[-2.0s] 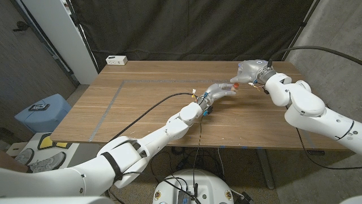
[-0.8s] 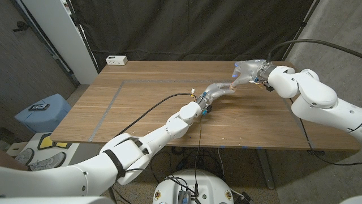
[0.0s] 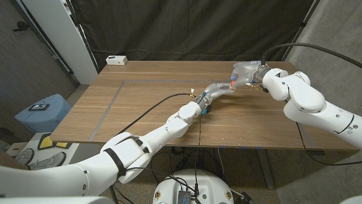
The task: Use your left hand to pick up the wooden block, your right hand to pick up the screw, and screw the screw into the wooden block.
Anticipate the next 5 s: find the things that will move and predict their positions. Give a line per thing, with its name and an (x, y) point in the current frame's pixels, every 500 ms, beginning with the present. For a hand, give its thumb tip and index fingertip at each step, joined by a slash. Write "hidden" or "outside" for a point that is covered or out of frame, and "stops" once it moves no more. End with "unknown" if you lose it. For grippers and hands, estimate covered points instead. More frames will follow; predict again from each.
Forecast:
right hand: (234, 86)/(232, 79) (234, 86)/(233, 79) (234, 86)/(234, 80) (233, 86)/(234, 80) (232, 85)/(234, 80) (231, 85)/(234, 81) (230, 84)/(234, 82) (229, 84)/(234, 86) (227, 82)/(235, 84) stops

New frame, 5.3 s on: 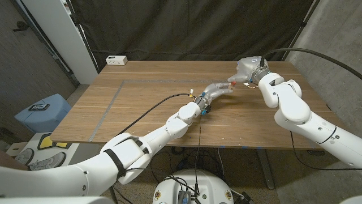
wooden block: (231, 87) (231, 87) (231, 86) (231, 84) (230, 82) (228, 80) (227, 78) stops
red screw: (233, 83) (233, 83) (232, 82) (231, 80) (230, 78) (230, 75) (228, 73) stops
left hand: (232, 91)/(230, 84) (232, 91)/(230, 84) (232, 90)/(230, 84) (231, 89)/(229, 83) (231, 87)/(228, 81) (230, 84)/(227, 78) (228, 82)/(226, 76) stops
right hand: (228, 80)/(237, 78) (228, 80)/(235, 74) (229, 80)/(234, 72) (230, 79)/(235, 70) (232, 74)/(237, 67) (233, 70)/(239, 63) (232, 68)/(239, 63) (232, 66)/(238, 63) (234, 62)/(240, 64) (237, 61)/(239, 65) (240, 60)/(237, 65)

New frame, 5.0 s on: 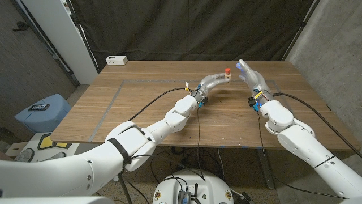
right hand: (240, 60)/(237, 65) (242, 61)/(236, 66) (243, 61)/(235, 66) (243, 62)/(235, 67) (242, 63)/(233, 68) (241, 63)/(232, 69) (241, 64)/(233, 70) (240, 64)/(232, 71) (239, 64)/(231, 72) stops

